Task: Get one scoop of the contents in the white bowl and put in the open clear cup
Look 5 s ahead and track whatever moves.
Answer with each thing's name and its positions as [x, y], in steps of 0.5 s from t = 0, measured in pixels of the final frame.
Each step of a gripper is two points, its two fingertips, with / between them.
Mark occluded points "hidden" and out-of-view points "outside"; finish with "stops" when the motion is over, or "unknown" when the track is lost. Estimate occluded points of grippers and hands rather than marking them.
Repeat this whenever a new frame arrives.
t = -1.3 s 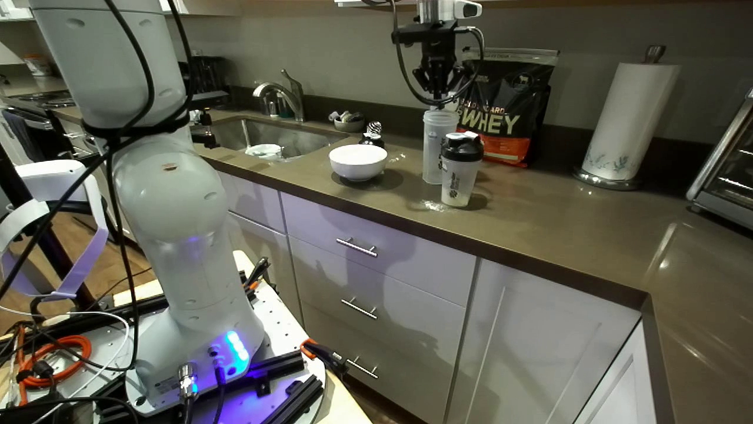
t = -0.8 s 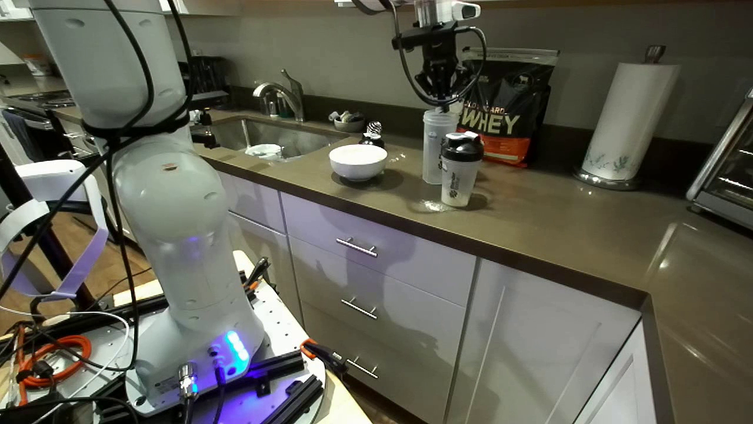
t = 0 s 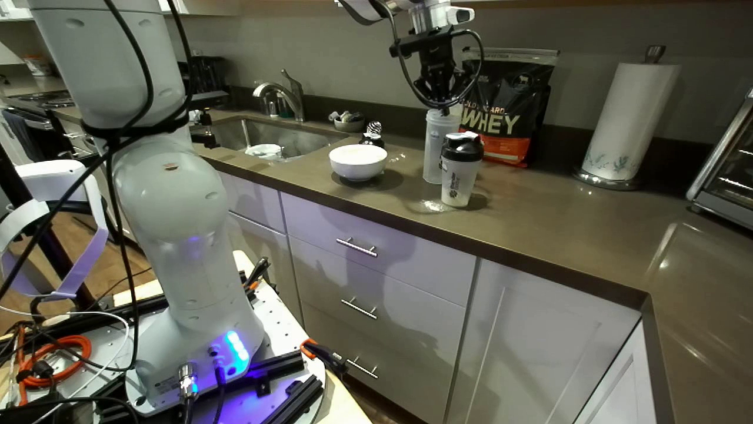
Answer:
translucent plastic scoop: [453, 110] [452, 103] [451, 102] [448, 107] [448, 107] [449, 102] [448, 103] [445, 105] [444, 105] [443, 100] [442, 95]

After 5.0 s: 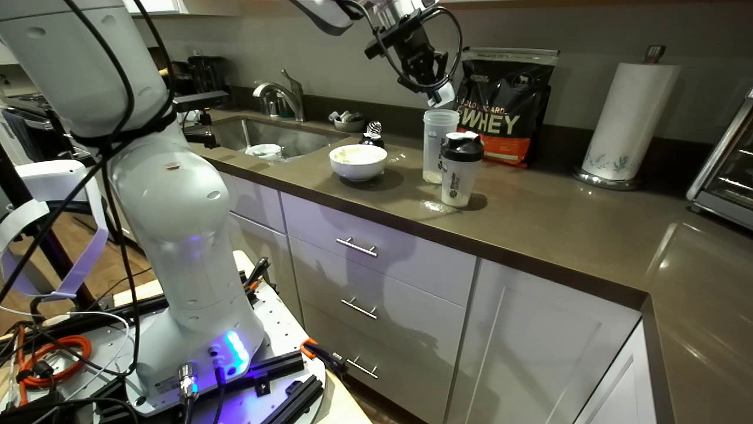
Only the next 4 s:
translucent plastic scoop: [442, 95] [421, 92] [398, 97] [379, 113] [364, 127] [359, 140] [362, 146] [365, 151] [367, 154]
gripper: [439, 103]/[437, 104] [417, 97]/[415, 97] [394, 100]/[391, 100] [374, 118]/[372, 119] [358, 134]/[356, 134] [354, 145]/[351, 145] [363, 154]/[360, 155] [366, 158]/[363, 158] [371, 157]/[359, 159]

